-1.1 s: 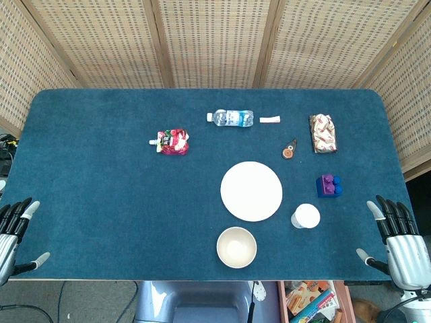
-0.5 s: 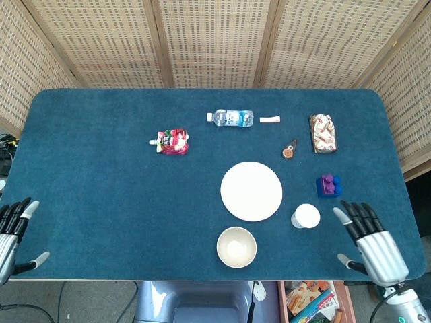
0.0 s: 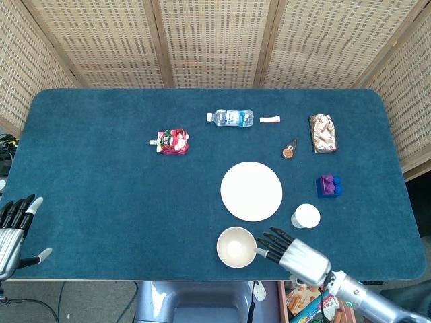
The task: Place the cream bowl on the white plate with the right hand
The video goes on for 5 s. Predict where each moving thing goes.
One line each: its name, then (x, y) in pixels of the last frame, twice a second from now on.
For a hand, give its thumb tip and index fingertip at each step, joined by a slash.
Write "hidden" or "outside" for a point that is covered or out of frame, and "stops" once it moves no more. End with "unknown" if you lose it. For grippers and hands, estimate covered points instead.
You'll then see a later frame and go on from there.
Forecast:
cream bowl: (236, 247) (236, 247) (235, 248) (229, 237) (239, 192) (248, 176) (249, 179) (251, 189) stops
right robot hand: (281, 273)/(255, 250) (251, 266)/(240, 256) (245, 260)/(239, 254) (244, 248)/(236, 240) (255, 205)/(249, 195) (260, 189)/(254, 178) (260, 192)/(255, 181) (258, 206)/(246, 186) (270, 219)/(248, 192) (292, 230)/(274, 205) (307, 230)/(296, 210)

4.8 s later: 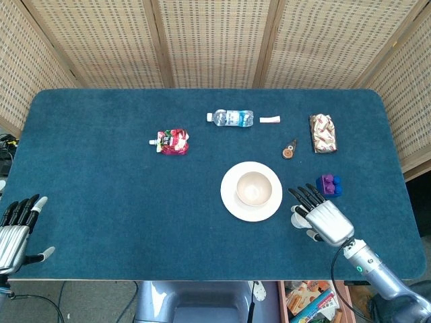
white paper cup: (305, 216) (304, 216) (295, 214) (275, 198) (257, 187) (253, 183) (255, 183) stops
right robot hand: (307, 232)/(294, 209) (307, 227)/(298, 212) (302, 223)/(296, 212) (285, 208)/(280, 197) (265, 197)/(261, 186) (259, 192)/(254, 180) (263, 192)/(256, 179) (269, 202)/(254, 179) (281, 212)/(263, 184) (303, 225)/(289, 189) (325, 237)/(321, 192)

